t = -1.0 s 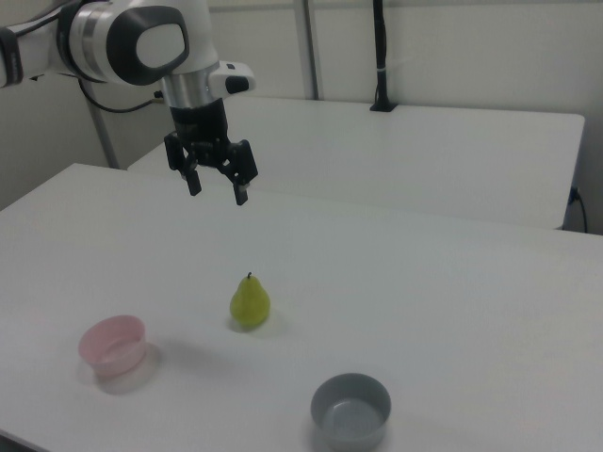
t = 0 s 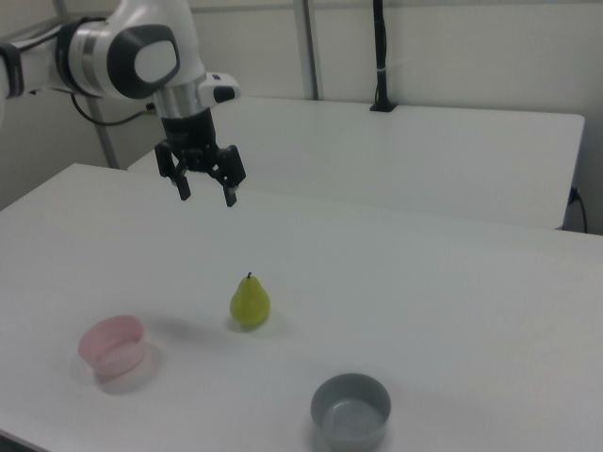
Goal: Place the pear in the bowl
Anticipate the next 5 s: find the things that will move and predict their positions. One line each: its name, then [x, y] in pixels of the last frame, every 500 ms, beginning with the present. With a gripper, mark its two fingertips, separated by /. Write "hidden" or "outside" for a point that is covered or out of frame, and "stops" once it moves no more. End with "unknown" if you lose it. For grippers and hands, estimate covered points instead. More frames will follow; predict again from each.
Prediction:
green pear: [250, 303] [250, 303] [250, 303] [249, 294] [249, 270] [225, 246] [181, 221] [145, 218] [125, 258] [105, 298] [102, 322]
gripper: [231, 205]/[189, 200] [260, 257]/[216, 255] [266, 291]/[223, 289] [267, 307]/[233, 308] [269, 297]/[236, 299] [261, 221]/[226, 223] [220, 214]/[185, 216] [139, 215]/[103, 218] [96, 256]/[60, 261] [110, 304]/[74, 309] [125, 327]/[90, 330]

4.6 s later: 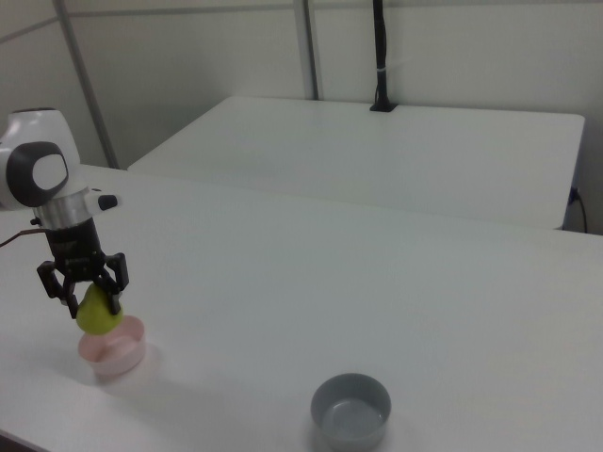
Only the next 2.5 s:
green pear: [99, 309] [104, 327] [108, 343] stops
gripper: [115, 312]/[79, 316] [126, 331]/[91, 334] [133, 332]/[90, 336] [131, 314]/[84, 319] [153, 239]/[104, 241] [231, 227]/[185, 221]

